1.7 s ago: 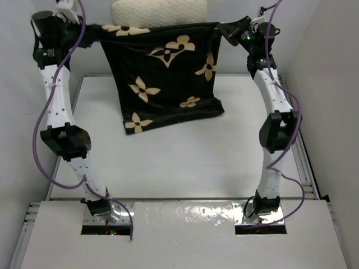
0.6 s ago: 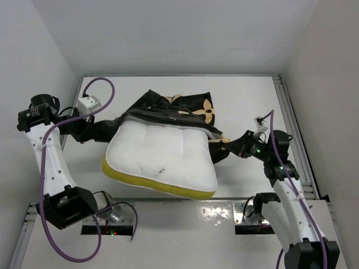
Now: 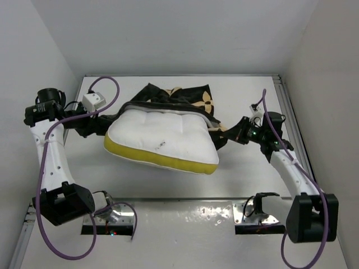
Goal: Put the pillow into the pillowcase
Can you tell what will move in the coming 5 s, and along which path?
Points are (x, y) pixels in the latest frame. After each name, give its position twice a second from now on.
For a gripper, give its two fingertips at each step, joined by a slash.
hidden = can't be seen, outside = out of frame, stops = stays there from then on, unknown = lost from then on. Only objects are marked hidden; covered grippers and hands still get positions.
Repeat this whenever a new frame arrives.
white pillow with yellow edge: (163, 132) (168, 145) (172, 158) (175, 167) (174, 167) (171, 163) (170, 148) (167, 133) (168, 125) (169, 124) (169, 122)
black pillowcase with beige flowers: (170, 112) (172, 116) (173, 120) (174, 123) (174, 123) (172, 121) (170, 117) (167, 114) (166, 110) stops
left gripper: (102, 123)/(102, 127) (130, 132)/(126, 135) (158, 141)/(150, 143) (180, 150)/(168, 153) (182, 156)/(171, 159) (179, 146)/(173, 148) (177, 132)/(174, 134) (175, 120)/(172, 122) (174, 130)/(170, 131) (171, 136)/(168, 138) (172, 131)/(169, 132)
right gripper: (222, 133)/(223, 136) (227, 136)/(230, 141) (231, 138)/(237, 146) (229, 149)/(237, 157) (210, 174)/(220, 179) (198, 173)/(205, 178) (197, 145)/(199, 148) (203, 123)/(205, 127) (199, 120)/(201, 123) (201, 129)/(203, 132) (205, 141)/(207, 144)

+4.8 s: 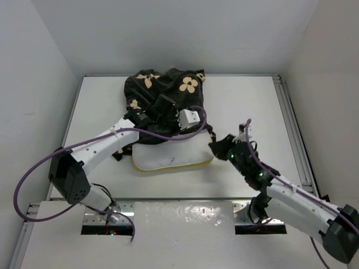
white pillow with yellow edge: (169, 124) (169, 119) (168, 114) (167, 109) (169, 104) (170, 102) (171, 101) (171, 101) (171, 99) (152, 104) (148, 108)
black pillowcase with beige flowers: (165, 109) (166, 109) (167, 108) (168, 108) (170, 106) (171, 106) (171, 105) (171, 105) (172, 105) (155, 110) (148, 113)
left gripper: (173, 132)/(169, 133) (171, 129)/(168, 130) (170, 126)/(167, 127) (168, 123)/(165, 124) (165, 118)/(162, 119) (158, 118)/(152, 120) (143, 121)/(134, 127) (140, 128)/(133, 139) (137, 130)/(134, 133) (130, 129)/(128, 131) (124, 135)/(121, 136)
right gripper: (209, 144)/(211, 147) (200, 138)/(203, 140) (191, 132)/(194, 132) (182, 126)/(185, 125) (186, 119)/(189, 118) (185, 119)/(189, 117) (180, 118)/(183, 117) (181, 118)/(184, 116) (184, 117)/(187, 116) (183, 115)/(186, 113) (198, 131)/(201, 141)

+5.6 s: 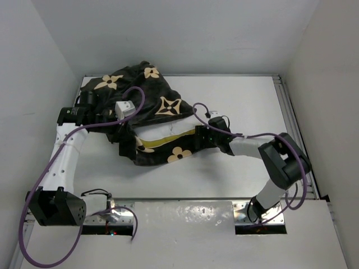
white pillow with yellow edge: (148, 109) (148, 103) (153, 82) (181, 96) (173, 106) (165, 115) (159, 111) (157, 88) (158, 108) (163, 134) (164, 137)
black pillowcase with beige flowers: (147, 113) (147, 107) (155, 83) (184, 91) (176, 101) (168, 110) (162, 105) (162, 82) (166, 113) (164, 142) (166, 151)
left gripper: (121, 136)/(118, 137) (117, 123)/(114, 125) (103, 73)/(101, 76) (102, 69)/(101, 72) (103, 78)/(102, 81) (104, 87)/(102, 90) (103, 81)/(101, 84) (96, 58)/(95, 62) (92, 103)/(91, 107) (108, 168)/(104, 171) (116, 154)/(105, 161)
right gripper: (196, 128)/(196, 147) (201, 122)/(202, 125) (223, 63)/(224, 67) (251, 60)/(252, 64) (245, 72)/(246, 75) (239, 83)/(239, 86) (234, 75)/(235, 78) (239, 51)/(240, 54) (254, 115)/(254, 118) (237, 160)/(238, 163) (234, 154)/(235, 156)

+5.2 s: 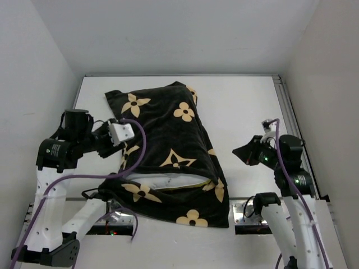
white pillow with yellow edge: (165, 138) (165, 135) (164, 115) (162, 103) stops
black pillowcase with beige flowers: (167, 155) (166, 153) (165, 138) (164, 126) (164, 126) (164, 126) (164, 126) (164, 125) (164, 120) (164, 116) (164, 116)
left gripper: (119, 148)/(105, 156) (137, 143)/(128, 145) (140, 120)/(135, 122) (156, 127)/(149, 129) (170, 137)/(164, 139) (169, 132)/(165, 133) (165, 127)/(161, 129) (160, 126)/(157, 127) (161, 127)/(157, 129) (160, 135)/(157, 136) (159, 138)/(156, 140)
right gripper: (232, 151)/(234, 153) (205, 143)/(207, 153) (192, 119)/(192, 126) (193, 127)/(194, 137) (191, 147)/(193, 154) (183, 141)/(185, 145) (178, 143)/(180, 147) (176, 148)/(177, 153) (174, 137)/(177, 139) (180, 132)/(182, 134) (182, 138)/(184, 141)

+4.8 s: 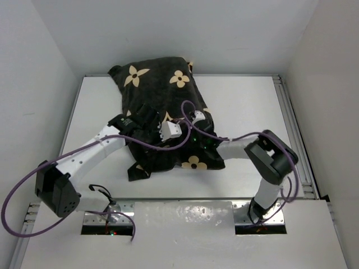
white pillow with yellow edge: (161, 101) (161, 101) (161, 101) (161, 102) (162, 102) (162, 102) (162, 89) (165, 69) (171, 101) (135, 104) (132, 84)
black pillowcase with beige flowers: (164, 116) (164, 116) (164, 116) (164, 116) (164, 117) (164, 116) (166, 96) (169, 60) (169, 84) (126, 87) (121, 68)
left gripper: (159, 142)/(156, 143) (159, 136)/(156, 137) (157, 135)/(153, 137) (155, 134)/(147, 136) (138, 169)/(127, 171) (141, 175)/(132, 175) (121, 124)/(119, 126) (84, 31)/(83, 36) (84, 35)/(83, 39) (55, 27)/(54, 31) (20, 13)/(20, 17)
right gripper: (186, 133)/(188, 136) (179, 141)/(181, 145) (180, 138)/(182, 142) (203, 145)/(202, 156) (219, 145)/(220, 164) (214, 145)/(215, 160) (227, 117)/(228, 121) (249, 45)/(250, 49) (236, 44)/(237, 48) (175, 57)/(176, 60) (165, 15)/(166, 19)

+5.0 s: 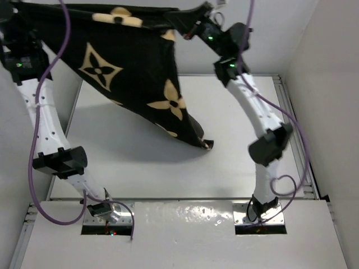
white pillow with yellow edge: (132, 84) (77, 65) (146, 100) (168, 124) (181, 134) (191, 140) (186, 140) (169, 128) (160, 118) stops
black pillowcase with beige flowers: (121, 67) (76, 52) (157, 91) (181, 122) (195, 138) (206, 149) (202, 148) (187, 137) (174, 120) stops
left gripper: (20, 12)/(20, 17) outside (148, 40)/(147, 44) (189, 67)/(181, 79) (171, 93)/(163, 105) (143, 118)/(137, 128) (133, 131)/(130, 134) (109, 126)/(107, 131) (94, 116)/(92, 136) (95, 149)/(92, 164) (93, 155)/(91, 158)
right gripper: (165, 15)/(166, 19) (165, 12)/(166, 16) (229, 78)/(230, 82) (262, 126)/(263, 130) (267, 129)/(272, 141) (262, 125)/(271, 144) (241, 128)/(236, 142) (229, 112)/(229, 118) (234, 106)/(223, 121) (248, 135)/(239, 150) (249, 147)/(249, 151)

